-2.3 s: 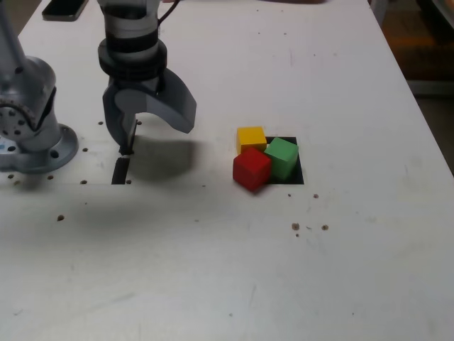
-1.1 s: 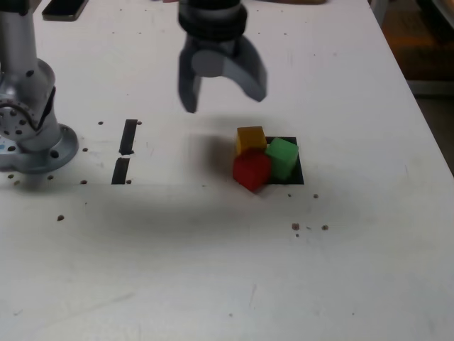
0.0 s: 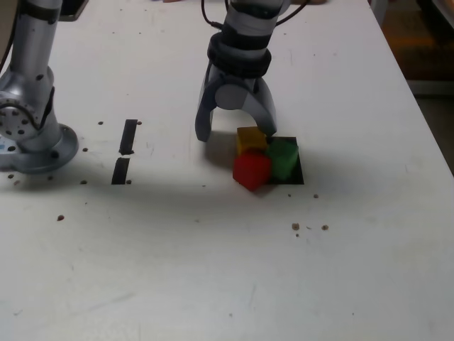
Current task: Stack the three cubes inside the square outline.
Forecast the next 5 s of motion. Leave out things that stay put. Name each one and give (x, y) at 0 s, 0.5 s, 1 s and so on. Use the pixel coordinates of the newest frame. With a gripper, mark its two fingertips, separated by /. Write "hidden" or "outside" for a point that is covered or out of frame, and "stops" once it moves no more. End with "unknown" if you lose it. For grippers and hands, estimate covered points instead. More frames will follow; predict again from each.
yellow cube: (251, 143) (228, 151) (206, 159) (183, 167) (179, 169) stops
gripper: (260, 149)/(204, 134) (257, 152)/(206, 137) (233, 149)/(204, 140) (177, 153)/(158, 146) (233, 132)/(175, 116) (288, 108)/(229, 87) (297, 134)/(246, 104) (314, 162)/(263, 131) (327, 169)/(274, 143) (322, 156)/(270, 132) (314, 170)/(265, 147)

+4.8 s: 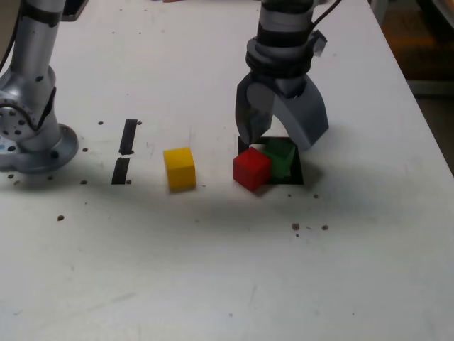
green cube: (278, 158) (278, 158) (279, 142) (271, 125) (260, 106) (253, 95) hidden hidden hidden hidden hidden
gripper: (312, 166)/(262, 142) (299, 174)/(272, 162) (279, 154)/(275, 152) (279, 88)/(273, 87) (274, 87)/(261, 85) (280, 108)/(239, 101) (280, 74)/(227, 62) (270, 123)/(219, 98) (262, 164)/(216, 135) (274, 180)/(228, 150) (279, 184)/(235, 157)

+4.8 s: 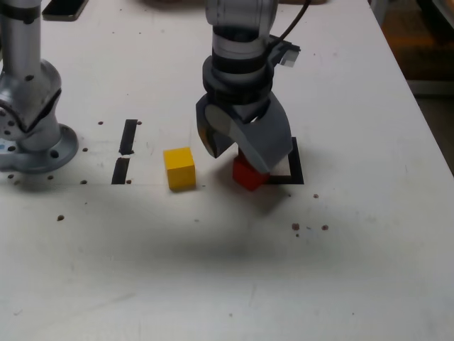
red cube: (252, 169) (253, 170) (251, 167) (249, 151) (264, 132) (276, 134) (274, 145) (268, 150) stops
gripper: (275, 182)/(231, 153) (279, 186)/(248, 169) (248, 177)/(246, 176) (245, 155)/(243, 154) (257, 136)/(256, 136) (269, 141)/(267, 141) (275, 160)/(261, 161) (301, 165)/(255, 165) (306, 154)/(250, 153) (280, 98)/(218, 97) (216, 115)/(154, 108)

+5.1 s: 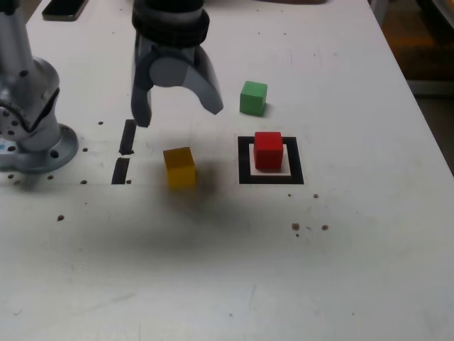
yellow cube: (179, 168) (179, 168) (179, 168) (179, 166) (175, 153) (212, 102) (232, 104) (248, 117) (264, 131) (269, 134) (270, 134)
gripper: (209, 123)/(147, 115) (209, 152)/(149, 147) (206, 169)/(148, 164) (186, 179)/(162, 177) (176, 166)/(162, 165) (204, 103)/(189, 102) (248, 113)/(231, 112) (275, 128)/(255, 128) (290, 136)/(251, 137) (299, 139)/(257, 141) (298, 112)/(249, 117)

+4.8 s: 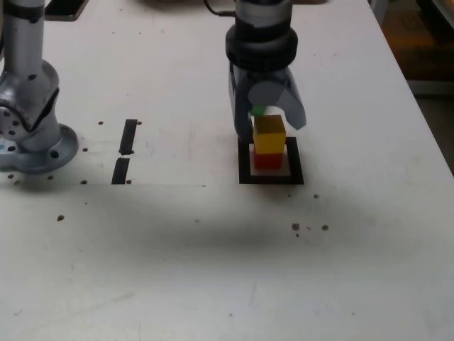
green cube: (253, 98) (253, 98) (253, 98) (254, 98) (255, 98) (255, 98) (254, 97) (256, 70) (260, 60) (260, 76) (261, 89)
gripper: (293, 131)/(250, 133) (295, 72)/(241, 83) (302, 54)/(251, 62) (284, 69)/(234, 72) (291, 87)/(241, 90) (279, 103)/(234, 99) (260, 100)/(246, 99) (248, 79)/(244, 79) (255, 58)/(250, 57) (260, 80)/(253, 79) (261, 101)/(251, 100)

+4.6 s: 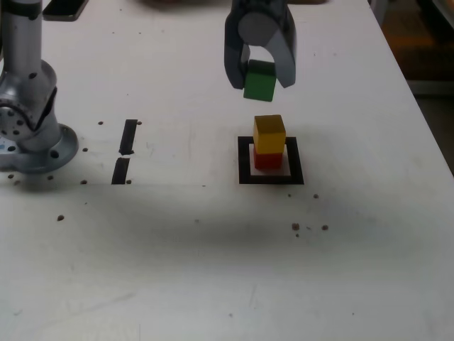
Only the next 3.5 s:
green cube: (260, 80) (261, 91) (263, 102) (264, 111) (267, 113) (270, 114) stops
gripper: (257, 84)/(250, 83) (261, 104)/(249, 103) (279, 114)/(260, 112) (298, 120)/(256, 115) (314, 119)/(263, 115) (302, 71)/(235, 70) (211, 85)/(146, 80) (193, 116)/(132, 111)

